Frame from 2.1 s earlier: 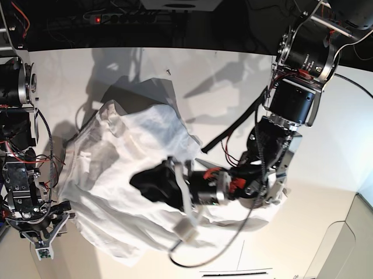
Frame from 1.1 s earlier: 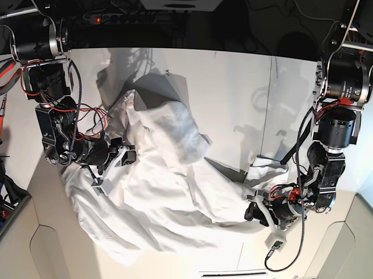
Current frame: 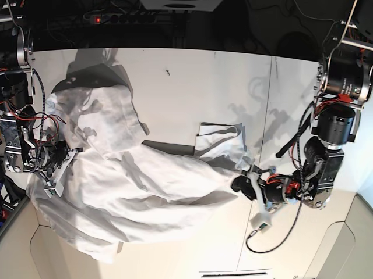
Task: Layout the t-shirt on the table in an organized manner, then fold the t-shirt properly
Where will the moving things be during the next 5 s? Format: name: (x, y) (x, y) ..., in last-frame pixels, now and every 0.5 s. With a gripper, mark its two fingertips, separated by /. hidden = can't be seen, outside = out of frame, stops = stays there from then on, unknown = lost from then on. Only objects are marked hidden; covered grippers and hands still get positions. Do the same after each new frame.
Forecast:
white t-shirt: (126, 174) (126, 174) (125, 174) (146, 181) (142, 184) (142, 183) (142, 183) (142, 182) (143, 182) (145, 181) (146, 180)
robot's left gripper: (249, 192)/(236, 184) (263, 180)/(248, 174) (236, 178)/(234, 177) (268, 248)/(268, 248) (281, 272)/(268, 267) (295, 229)/(283, 225) (273, 216)/(260, 212) (267, 186)/(254, 181) (265, 170)/(253, 165) (264, 161)/(251, 154) (290, 191)/(277, 185)

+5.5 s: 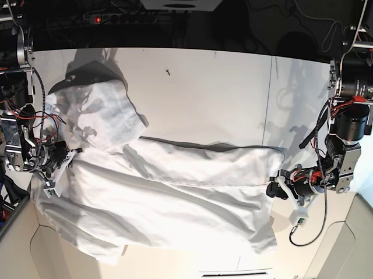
robot's left gripper: (280, 192)/(269, 189) (265, 184)/(257, 182) (260, 188)/(256, 186) (259, 181)/(249, 174) (264, 179)/(263, 179) (280, 180)/(279, 180) (279, 149)/(279, 149) (286, 131)/(286, 130) (276, 125)/(276, 125) (285, 135)/(276, 124) (288, 125)/(279, 114)
robot's right gripper: (67, 157)/(65, 157) (67, 157)/(65, 157) (67, 157)/(65, 157) (67, 157)/(65, 157) (67, 157)/(65, 157) (68, 157)/(66, 157) (68, 157)/(66, 157) (68, 160)/(66, 160) (72, 191)/(66, 193) (98, 182)/(90, 186) (121, 112)/(113, 118)

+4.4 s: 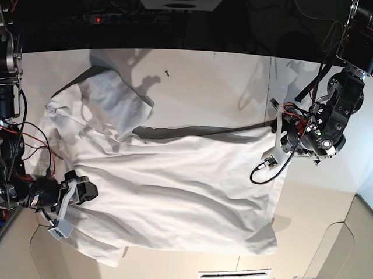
white t-shirt: (150, 173) (150, 173) (149, 173) (149, 173) (149, 173) (149, 169) (149, 169) (151, 167) (162, 163) (163, 162) (171, 161)
robot's left gripper: (282, 136)/(273, 125) (288, 122)/(279, 111) (285, 132)/(276, 121) (283, 133)/(275, 121) (282, 132)/(273, 121) (281, 133)/(272, 122) (291, 151)/(281, 139) (267, 142)/(266, 141) (293, 127)/(292, 126) (292, 139)/(291, 138) (290, 199)/(289, 198)
robot's right gripper: (92, 194)/(84, 197) (119, 126)/(111, 132) (123, 89)/(115, 95) (116, 90)/(103, 101) (115, 82)/(103, 90) (121, 82)/(120, 82) (128, 76)/(122, 82) (115, 91)/(114, 91) (110, 68)/(110, 68) (113, 69)/(112, 69) (115, 132)/(114, 133)

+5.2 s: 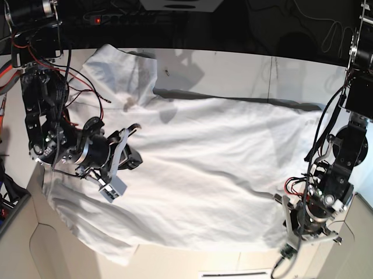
white t-shirt: (174, 161) (171, 159) (168, 156) (166, 154) (164, 152) (165, 152) (166, 153) (167, 153) (169, 153) (173, 155) (173, 155)
robot's left gripper: (293, 232)/(289, 229) (273, 236)/(266, 233) (261, 196)/(255, 194) (282, 203)/(276, 200) (270, 214)/(264, 211) (247, 199)/(241, 197) (262, 129)/(258, 127) (271, 112)/(266, 109) (275, 120)/(270, 116) (286, 158)/(275, 149) (286, 157)/(274, 148)
robot's right gripper: (134, 160)/(133, 161) (163, 145)/(162, 146) (153, 93)/(152, 93) (115, 92)/(115, 92) (123, 93)/(117, 95) (146, 112)/(139, 114) (166, 151)/(159, 153) (125, 191)/(117, 193) (76, 218)/(60, 219) (53, 226)/(36, 223) (36, 207)/(20, 203)

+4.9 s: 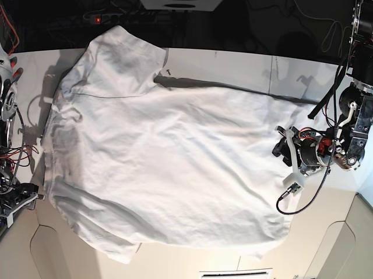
robot's left gripper: (286, 157)/(274, 148) (285, 157)/(274, 148) (292, 161)/(285, 156) (290, 138)/(286, 135) (291, 139)/(286, 136) (290, 141)/(286, 137) (289, 142)/(285, 139) (289, 142)/(285, 139) (302, 152)/(294, 147) (338, 165)/(329, 163) (357, 122)/(351, 125)
robot's right gripper: (33, 208)/(17, 204) (51, 198)/(34, 195) (52, 197)/(35, 194) (53, 206)/(42, 205) (49, 184)/(44, 184) (9, 99)/(6, 96) (55, 94)/(46, 87) (65, 93)/(56, 86) (73, 90)/(66, 84) (82, 84)/(82, 83) (82, 84)/(82, 83)

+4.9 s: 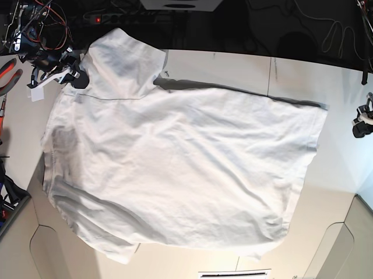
white t-shirt: (173, 155) (173, 155) (173, 155) (173, 155) (173, 155) (173, 155) (174, 155) (175, 154) (178, 152) (179, 146) (174, 137)
robot's left gripper: (361, 132)/(354, 134) (344, 105)/(336, 111) (337, 110)/(329, 117) (327, 110)/(320, 118) (314, 113)/(310, 117) (312, 117)/(311, 117) (326, 126)/(325, 127) (322, 118)/(322, 119) (340, 119)/(340, 120) (343, 107)/(342, 108) (340, 101)/(339, 101)
robot's right gripper: (82, 84)/(82, 83) (82, 85)/(82, 85) (83, 85)/(82, 85) (83, 85)/(82, 85) (83, 85)/(82, 85) (83, 85)/(82, 85) (77, 102)/(76, 102) (77, 101)/(77, 101) (54, 104)/(53, 104) (58, 92)/(57, 92) (42, 84)/(41, 84)

